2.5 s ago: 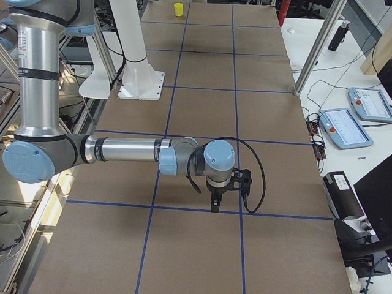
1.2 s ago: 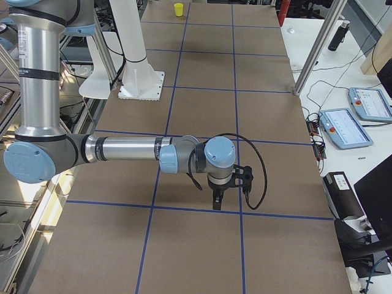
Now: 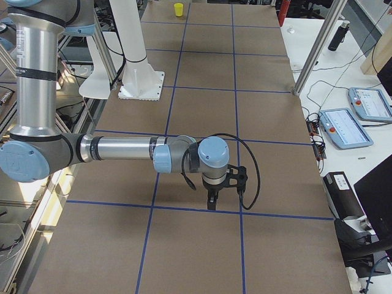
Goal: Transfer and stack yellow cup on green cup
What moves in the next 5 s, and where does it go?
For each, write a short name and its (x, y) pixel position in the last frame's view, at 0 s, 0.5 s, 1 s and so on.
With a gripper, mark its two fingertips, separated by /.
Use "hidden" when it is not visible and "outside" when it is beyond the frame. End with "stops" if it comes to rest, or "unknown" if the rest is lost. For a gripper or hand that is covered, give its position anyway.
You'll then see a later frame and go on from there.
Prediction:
robot's left gripper: outside outside/(202, 6) (183, 5)/(193, 11) (179, 8)/(188, 11) (177, 10)/(186, 12) (174, 11)/(183, 13) (173, 10)/(182, 11) (172, 10)/(182, 11) (172, 8)/(180, 9) (172, 4)/(179, 5) outside/(180, 1)
robot's right gripper: (215, 182)/(213, 204) (210, 184)/(207, 206) (209, 185)/(205, 207) (208, 185)/(204, 207) (208, 185)/(204, 206) (208, 184)/(205, 206) (208, 184)/(204, 206) (206, 183)/(203, 204) (207, 181)/(204, 203) stops

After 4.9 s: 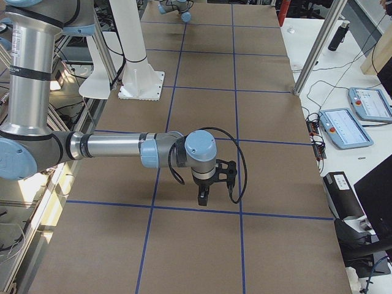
yellow cup: hidden hidden hidden hidden (247, 13) (240, 23) (228, 39) (218, 51) (211, 59) hidden hidden
robot's left gripper: outside/(179, 2) outside outside outside/(245, 5) (248, 14)/(247, 19) (243, 26)/(240, 29) (229, 46)/(223, 47) (220, 57)/(214, 58) (213, 65)/(206, 65) (207, 72)/(200, 72) (207, 73)/(199, 73)
robot's right gripper: (207, 179)/(205, 200) (207, 180)/(204, 202) (207, 179)/(205, 201) (211, 173)/(210, 195) (208, 175)/(206, 197) (219, 159)/(220, 180) (229, 114)/(232, 130) (224, 83)/(226, 97) (222, 72)/(223, 86) (218, 69)/(219, 83) (213, 68)/(214, 82)

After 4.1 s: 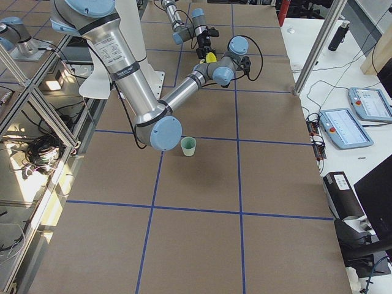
robot's left gripper: (212, 67)/(204, 67) (207, 73)/(199, 72) (207, 74)/(199, 73) (206, 75)/(199, 74) (206, 75)/(198, 74) (207, 74)/(199, 74) (207, 74)/(200, 73) (208, 74)/(200, 73) (207, 74)/(200, 73) (208, 73)/(198, 71) (212, 70)/(202, 69)
robot's right gripper: (222, 71)/(222, 85) (217, 69)/(217, 83) (213, 68)/(214, 82) (212, 68)/(212, 81) (209, 68)/(210, 81) (208, 70)/(209, 81) (205, 71)/(205, 78) (204, 71)/(205, 76) (205, 73)/(205, 75) (206, 74)/(206, 75) (219, 81)/(219, 83)

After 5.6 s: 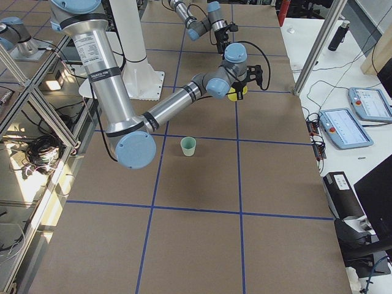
yellow cup: (237, 92) (221, 109) (205, 125) (196, 134) (194, 136) (191, 138) (188, 143) (188, 143) (188, 143) hidden hidden
robot's left gripper: (231, 59)/(224, 61) (247, 32)/(243, 34) (248, 21)/(244, 25) (248, 18)/(245, 22) (248, 18)/(245, 22) (248, 18)/(245, 21) (249, 17)/(245, 21) (250, 11)/(247, 15) outside/(238, 0) outside outside
robot's right gripper: (239, 96)/(239, 97) (224, 122)/(224, 122) (205, 134)/(205, 135) (198, 138)/(198, 139) (196, 140)/(196, 141) (195, 141)/(195, 142) (195, 139)/(196, 145) (196, 138)/(198, 153) (206, 154)/(213, 169) (209, 164)/(211, 184) (209, 172)/(211, 192)

